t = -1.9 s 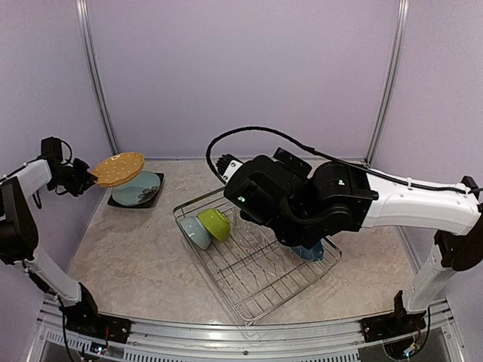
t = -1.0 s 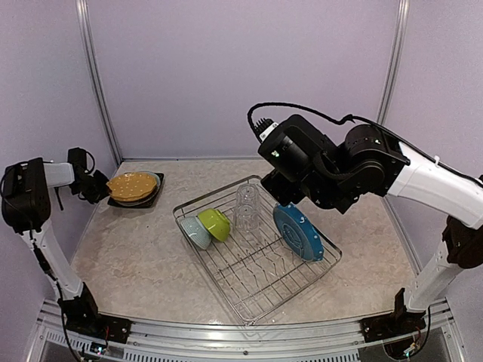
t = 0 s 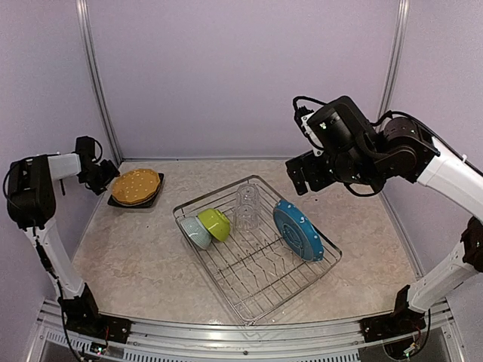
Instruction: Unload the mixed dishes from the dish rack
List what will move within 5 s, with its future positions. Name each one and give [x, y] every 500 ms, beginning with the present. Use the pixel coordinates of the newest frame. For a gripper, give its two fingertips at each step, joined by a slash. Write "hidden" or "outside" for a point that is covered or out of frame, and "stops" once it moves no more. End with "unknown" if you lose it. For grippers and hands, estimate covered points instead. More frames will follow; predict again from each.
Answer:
blue dotted plate: [298, 231] [298, 231] [298, 231] [298, 231] [298, 231] [298, 231] [299, 231] [299, 231] [299, 221] [292, 198] [283, 169]
robot's left gripper: [107, 188]/[119, 175] [95, 161]/[116, 146] [96, 149]/[120, 134] [106, 150]/[130, 137] [107, 152]/[131, 138] [107, 153]/[132, 139] [109, 153]/[133, 138] [112, 152]/[136, 138] [112, 152]/[136, 138] [113, 148]/[137, 134] [111, 140]/[134, 124]
robot's right gripper: [288, 172]/[325, 155] [292, 182]/[326, 172] [289, 222]/[321, 209] [291, 225]/[317, 214] [290, 230]/[307, 221] [290, 234]/[301, 227] [288, 227]/[295, 223] [288, 224]/[293, 221] [286, 211]/[292, 209] [279, 191]/[285, 189] [273, 161]/[278, 158]

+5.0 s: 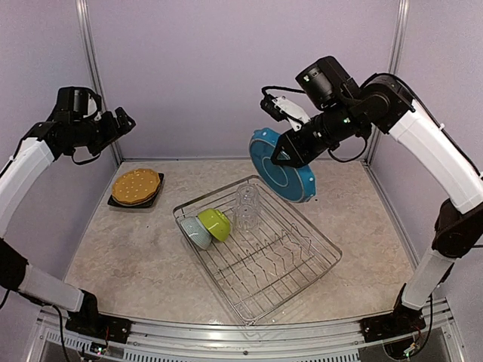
blue dotted plate: [282, 165] [266, 179] [252, 192] [245, 198] [239, 190] [243, 187] [241, 185] [231, 175] [198, 161] [150, 157] [128, 163]
robot's left gripper: [111, 140]/[134, 124] [122, 139]/[145, 122] [155, 139]/[177, 124] [198, 164]/[218, 156] [211, 178]/[227, 174] [218, 173]/[219, 173] [213, 179]/[214, 179] [204, 175]/[205, 174] [179, 163]/[180, 163] [124, 164]/[125, 163] [103, 174]/[103, 173]
robot's right gripper: [273, 161]/[278, 158] [261, 177]/[266, 170] [245, 205]/[247, 197] [236, 224]/[236, 217] [232, 215]/[232, 208] [236, 210]/[236, 203] [242, 209]/[244, 188] [243, 215]/[249, 183] [247, 223]/[258, 188] [253, 201]/[276, 169] [259, 188]/[289, 166]

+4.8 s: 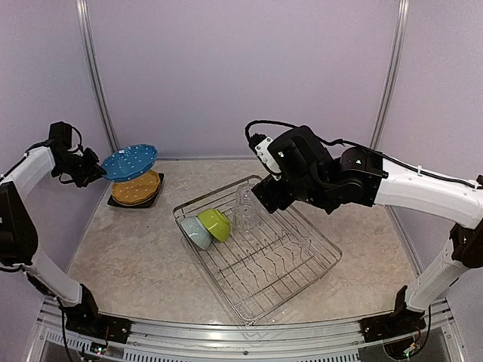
blue dotted plate: [129, 163] [125, 164] [129, 176] [132, 182] stops
robot's left gripper: [104, 173]/[104, 172] [100, 173]/[101, 172] [105, 183]/[106, 183] [109, 191]/[110, 190] [108, 185]/[114, 179] [100, 182]/[114, 170] [104, 182]/[110, 178] [108, 187]/[112, 185] [94, 186]/[114, 172] [77, 148]/[96, 128] [123, 166]/[148, 151]
robot's right gripper: [258, 189]/[288, 164] [266, 177]/[297, 165] [263, 171]/[293, 163] [259, 178]/[289, 170] [260, 177]/[290, 169] [256, 178]/[286, 170] [256, 180]/[285, 172] [259, 180]/[288, 172] [263, 175]/[292, 169] [279, 152]/[311, 149] [282, 163]/[311, 154]

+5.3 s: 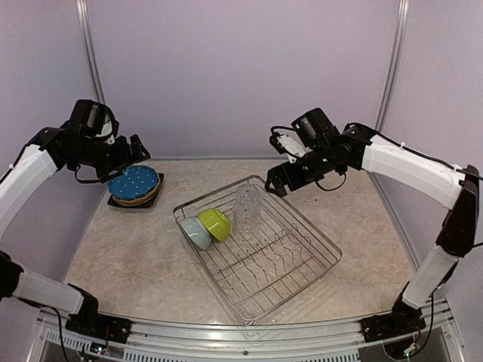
clear drinking glass: [246, 219] [246, 219] [246, 219] [245, 220] [245, 218] [247, 199] [259, 163] [264, 153] [269, 147] [273, 150] [272, 152]
robot's left gripper: [123, 171]/[149, 156] [122, 172]/[149, 157] [119, 172]/[145, 156] [118, 173]/[144, 157] [118, 174]/[144, 158] [121, 158]/[148, 145] [142, 135]/[170, 134] [189, 120]/[217, 147] [238, 131]/[253, 158] [252, 127]/[259, 143] [258, 136]/[259, 138]
robot's right gripper: [267, 188]/[292, 177] [253, 210]/[275, 199] [237, 219]/[257, 206] [237, 224]/[254, 211] [238, 222]/[252, 210] [240, 199]/[255, 189] [261, 155]/[274, 153] [269, 130]/[273, 137] [275, 138]/[274, 150] [279, 139]/[275, 152] [280, 141]/[274, 156]

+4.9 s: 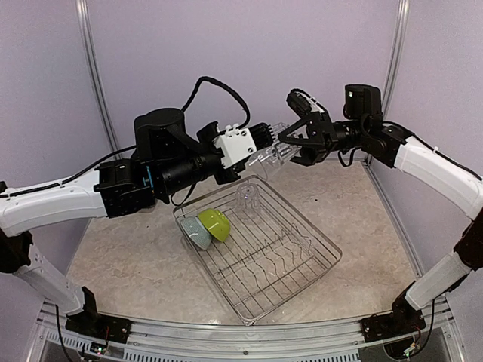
clear drinking glass: [273, 151] [266, 156] [237, 147] [148, 142] [118, 178] [119, 198] [121, 204] [124, 211] [130, 214] stops
robot's left gripper: [257, 136]/[260, 142] [257, 135]/[259, 138] [232, 136]/[234, 138] [129, 132]/[131, 131] [104, 192]/[106, 191] [111, 215]/[112, 214] [111, 219]/[112, 218] [115, 220]/[116, 220] [121, 220]/[122, 219] [119, 221]/[129, 214] [103, 186]/[125, 166]
robot's right gripper: [279, 140]/[274, 154] [281, 139]/[275, 155] [289, 121]/[290, 139] [294, 115]/[312, 120] [312, 108]/[336, 109] [307, 112]/[330, 113] [301, 122]/[323, 123] [300, 126]/[321, 127] [298, 129]/[317, 131] [297, 135]/[313, 137] [272, 153]/[289, 152]

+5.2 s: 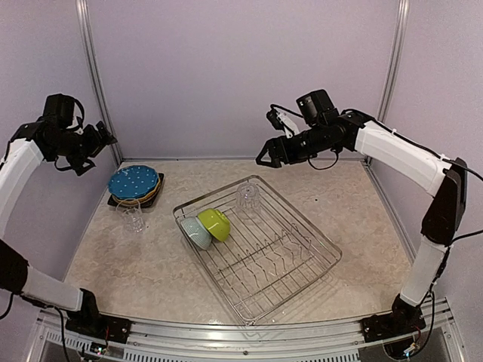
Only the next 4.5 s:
clear drinking glass: [248, 199] [248, 199] [248, 199] [252, 198] [251, 198] [247, 201] [247, 201] [246, 201] [244, 199] [247, 167]
robot's left gripper: [95, 163]/[117, 141] [90, 157]/[112, 135] [89, 156]/[111, 134] [89, 156]/[111, 134] [90, 157]/[112, 135] [91, 157]/[113, 135] [91, 157]/[113, 135] [91, 157]/[113, 135] [87, 153]/[110, 132] [95, 146]/[120, 130]
robot's right gripper: [257, 162]/[275, 159] [240, 195]/[258, 186] [238, 199]/[257, 187] [237, 198]/[257, 185] [236, 199]/[256, 185] [230, 199]/[252, 183] [234, 199]/[256, 183] [237, 203]/[255, 191] [238, 200]/[253, 192] [242, 166]/[258, 159]

